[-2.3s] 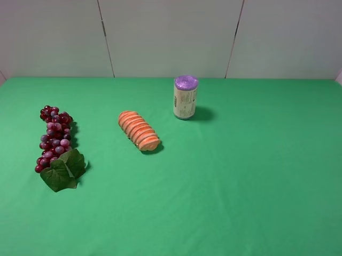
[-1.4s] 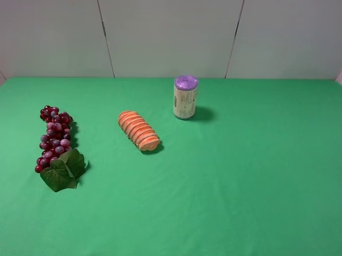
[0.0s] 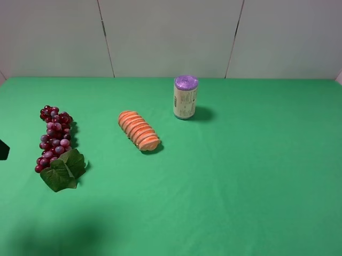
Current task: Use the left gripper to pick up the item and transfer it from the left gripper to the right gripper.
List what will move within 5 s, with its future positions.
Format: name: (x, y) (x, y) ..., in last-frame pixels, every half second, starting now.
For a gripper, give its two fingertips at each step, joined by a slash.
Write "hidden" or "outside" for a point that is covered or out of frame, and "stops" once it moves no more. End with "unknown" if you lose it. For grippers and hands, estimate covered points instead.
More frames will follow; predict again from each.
bunch of red grapes: (58, 146) (58, 146) (58, 146) (58, 147) (54, 146) (48, 145) (43, 145) (37, 145) (30, 128) (36, 113) (64, 105)
artificial grape leaf: (58, 175) (58, 175) (58, 175) (57, 176) (49, 175) (40, 173) (32, 172) (24, 171) (10, 142) (8, 115) (32, 105)
left gripper: (7, 159)/(0, 171) (37, 158)/(0, 168) (63, 164)/(16, 170) (80, 170)/(34, 172) (68, 170)/(50, 171) (59, 168)/(48, 167) (53, 165)/(42, 164) (46, 162)/(36, 160) (29, 138)/(22, 135) (27, 117)/(24, 112) (59, 108)/(58, 103)

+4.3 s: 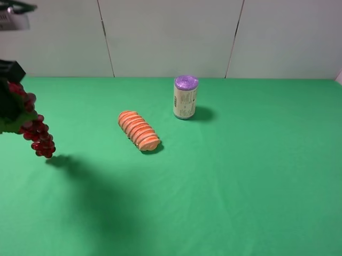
bunch of red grapes: (26, 115) (54, 108) (82, 100) (116, 94) (175, 90) (200, 86) (208, 87) (216, 82) (221, 66) (222, 66) (231, 57)
artificial grape leaf: (0, 118) (23, 108) (47, 99) (78, 91) (141, 91) (159, 86) (162, 84) (165, 79) (167, 63) (168, 62) (177, 59)
left gripper: (16, 120)/(11, 115) (47, 111)/(46, 106) (79, 103)/(81, 97) (116, 97)/(121, 90) (175, 100)/(181, 93) (195, 98)/(203, 91) (201, 100)/(210, 93) (207, 95)/(216, 88) (213, 81)/(222, 74) (214, 81)/(224, 74) (222, 75)/(232, 68)
right gripper: outside outside outside (330, 119)/(341, 91) (307, 123)/(341, 95) (280, 120)/(322, 93) (239, 129)/(274, 101) (219, 132)/(251, 106) (207, 128)/(238, 103) (203, 110)/(233, 86) (213, 100)/(226, 89)

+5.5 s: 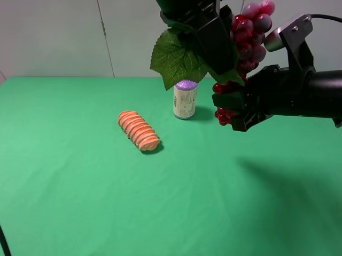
bunch of red grapes: (231, 57) (220, 86) (210, 107) (209, 103) (211, 103) (212, 103) (212, 103) (212, 103) (213, 103) stops
artificial grape leaf: (177, 59) (187, 107) (194, 144) stops
left gripper: (223, 74)/(232, 67) (212, 80)/(220, 73) (199, 83)/(206, 77) (178, 73)/(187, 67) (149, 50)/(158, 43) (103, 56)/(112, 47) (69, 79)/(79, 69) outside outside outside outside

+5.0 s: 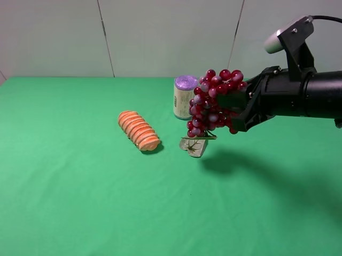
bunch of red grapes: (215, 103) (230, 104) (234, 104) (234, 104) (233, 109) (221, 132) (215, 140) (213, 139) (217, 134) (221, 135) (222, 135)
artificial grape leaf: (193, 145) (193, 145) (193, 145) (193, 145) (193, 145) (192, 145) (191, 144) (189, 142) stops
right gripper: (218, 101)/(228, 92) (230, 101)/(241, 94) (237, 102)/(246, 94) (238, 102)/(247, 94) (236, 106)/(245, 98) (225, 128)/(234, 120) (218, 146)/(227, 136) (214, 148)/(226, 133) (216, 140)/(231, 127) (219, 120)/(233, 110) (254, 117)/(264, 106)

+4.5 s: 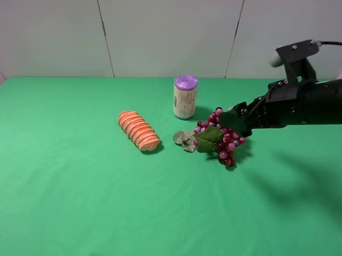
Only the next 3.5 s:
right gripper: (219, 119)/(234, 109) (256, 117)/(266, 106) (292, 114)/(298, 102) (321, 111)/(324, 100) outside outside outside outside

